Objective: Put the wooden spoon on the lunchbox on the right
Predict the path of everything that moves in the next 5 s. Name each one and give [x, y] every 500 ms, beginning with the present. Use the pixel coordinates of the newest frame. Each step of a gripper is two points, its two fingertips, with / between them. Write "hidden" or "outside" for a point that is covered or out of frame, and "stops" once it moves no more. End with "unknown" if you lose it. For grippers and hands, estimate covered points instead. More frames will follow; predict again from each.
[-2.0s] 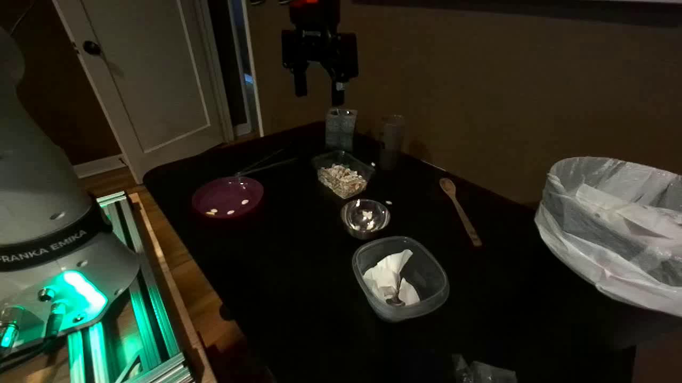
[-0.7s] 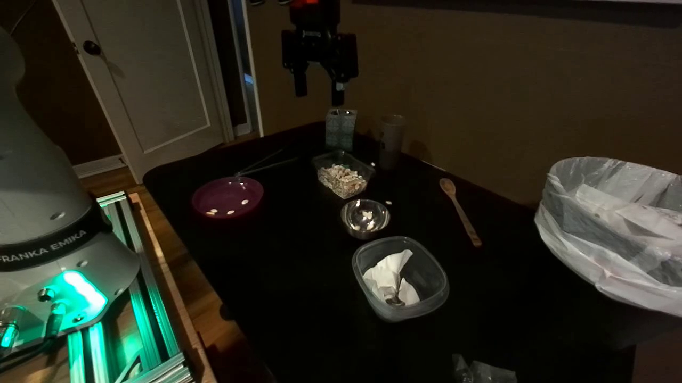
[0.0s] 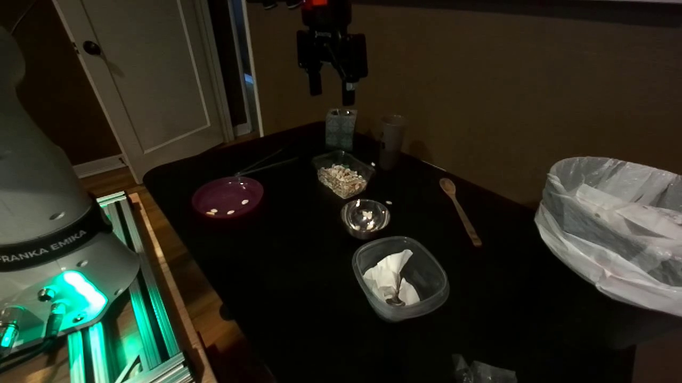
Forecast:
gripper: [349, 104]/[318, 96] [419, 102]/[386, 93] [466, 110]/[420, 96] [466, 110]/[420, 96] [478, 122]/[432, 108] [486, 145]/[446, 133] [486, 152]/[446, 140] [493, 172]/[457, 161] [475, 183]/[443, 173] [473, 191]/[440, 183] [456, 190]/[425, 185]

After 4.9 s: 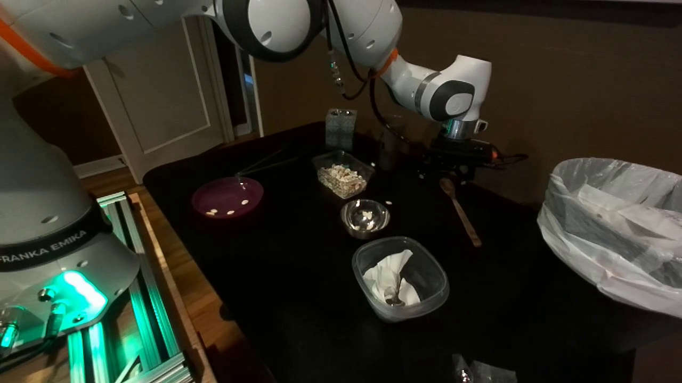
wooden spoon: [459, 210] [459, 210] [459, 210] [459, 210] [459, 210] [459, 210] [459, 210] [458, 209] [452, 194] [445, 177] [448, 172]
gripper: [456, 190]/[425, 186] [461, 187]/[430, 185] [458, 189]/[430, 192] [466, 205]/[437, 207] [471, 210]/[441, 212] [483, 207]/[451, 211] [485, 219]/[453, 222] [470, 232]/[454, 233] [460, 227]/[452, 227] [460, 199]/[452, 200] [466, 197]/[458, 198]

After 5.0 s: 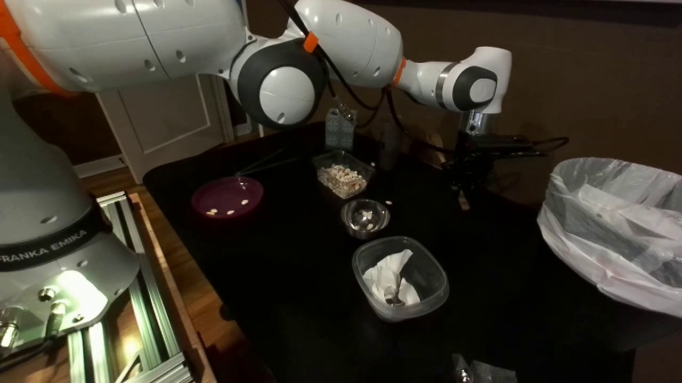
wooden spoon: [448, 172] [450, 158] [435, 143] [430, 136] [433, 134] [441, 133] [444, 131] [456, 126] [474, 118] [474, 118] [464, 125]
gripper: [466, 197]/[458, 198] [471, 190]/[464, 193] [455, 175]/[450, 179] [451, 171]/[446, 175] [450, 173]/[445, 176] [455, 171]/[449, 174] [462, 170]/[456, 173] [470, 167]/[462, 169] [478, 157]/[470, 156] [478, 157]/[469, 156] [468, 160]/[460, 159]

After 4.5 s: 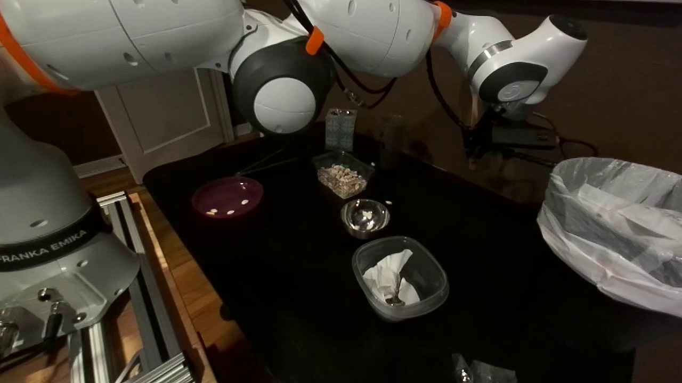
wooden spoon: [474, 118] [463, 125] [452, 132] [441, 138] [442, 138] [447, 147] [451, 156] [453, 162] [454, 167] [460, 168] [470, 153]
gripper: [478, 157]/[469, 156] [468, 160]/[460, 160] [465, 174]/[457, 173] [443, 183]/[436, 181] [443, 182]/[436, 180] [452, 188]/[444, 185] [447, 193]/[438, 189] [438, 194]/[430, 188] [439, 186]/[432, 181] [444, 185]/[435, 180] [448, 172]/[440, 168]

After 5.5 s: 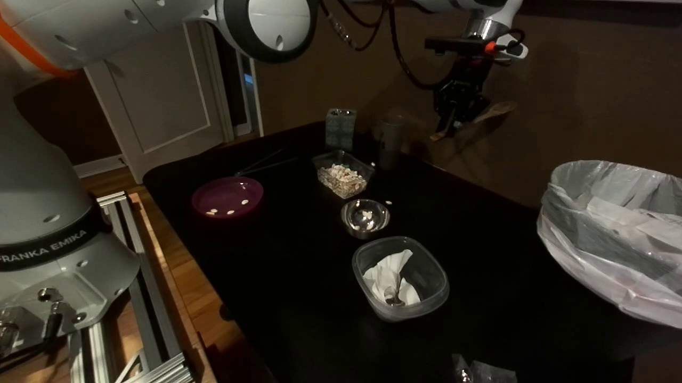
wooden spoon: [476, 119] [471, 123] [465, 127] [461, 131] [471, 136] [466, 146] [461, 151] [429, 161] [409, 178] [405, 199] [404, 225]
gripper: [450, 137]/[442, 134] [430, 137]/[422, 133] [428, 137]/[420, 133] [432, 138]/[424, 134] [433, 139]/[429, 133] [425, 146]/[421, 139] [423, 151]/[419, 144] [391, 153]/[387, 146] [377, 164]/[374, 159] [365, 173]/[364, 171] [369, 178]/[368, 176]

